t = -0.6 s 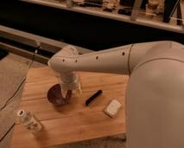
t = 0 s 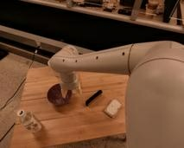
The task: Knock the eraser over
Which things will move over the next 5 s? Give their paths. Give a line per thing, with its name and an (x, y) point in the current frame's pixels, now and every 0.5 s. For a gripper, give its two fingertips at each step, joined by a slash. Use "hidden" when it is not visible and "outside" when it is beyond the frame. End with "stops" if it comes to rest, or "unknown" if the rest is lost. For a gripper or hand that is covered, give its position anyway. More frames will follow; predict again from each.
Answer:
black eraser: (94, 98) (94, 98) (94, 98) (94, 98) (94, 98) (94, 98) (94, 98) (93, 92) (90, 88) (83, 87) (83, 87)
robot's right gripper: (64, 98)/(82, 96) (64, 98)/(82, 96) (66, 97)/(84, 95) (74, 100)/(92, 99) (77, 108)/(95, 110) (79, 106)/(96, 106) (80, 98)/(96, 98) (78, 92)/(94, 92) (78, 89)/(93, 88) (78, 88)/(93, 87) (79, 87)/(94, 86)

